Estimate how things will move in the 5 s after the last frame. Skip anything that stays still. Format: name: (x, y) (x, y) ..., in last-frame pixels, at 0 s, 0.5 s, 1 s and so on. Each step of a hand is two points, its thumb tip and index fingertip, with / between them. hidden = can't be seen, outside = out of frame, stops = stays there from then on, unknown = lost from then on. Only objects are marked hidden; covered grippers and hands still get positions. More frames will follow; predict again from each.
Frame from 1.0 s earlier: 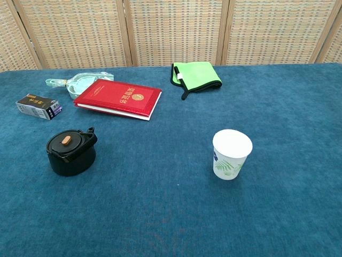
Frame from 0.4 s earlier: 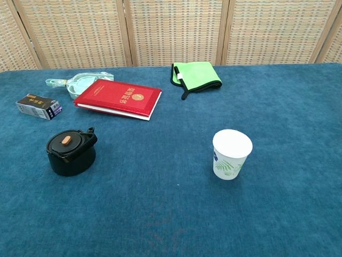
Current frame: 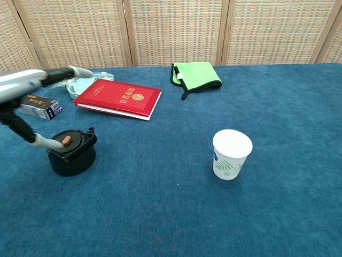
black teapot: (72, 152) (72, 152) (65, 139) (62, 133) stops
black teapot lid with wooden knob: (66, 142) (66, 142) (61, 128) (59, 123) (59, 123) (59, 123) (59, 123) (59, 123) (59, 123) (66, 107) (102, 113)
five-fingered robot hand: (63, 146)/(93, 74) (81, 159)/(109, 96) (50, 150)/(71, 92) (12, 126)/(34, 69) (29, 113)/(43, 87) (44, 113)/(51, 102) (52, 121)/(55, 112) (59, 125)/(61, 118) (61, 125)/(62, 119) (65, 108)/(66, 101) (100, 114)/(103, 108)

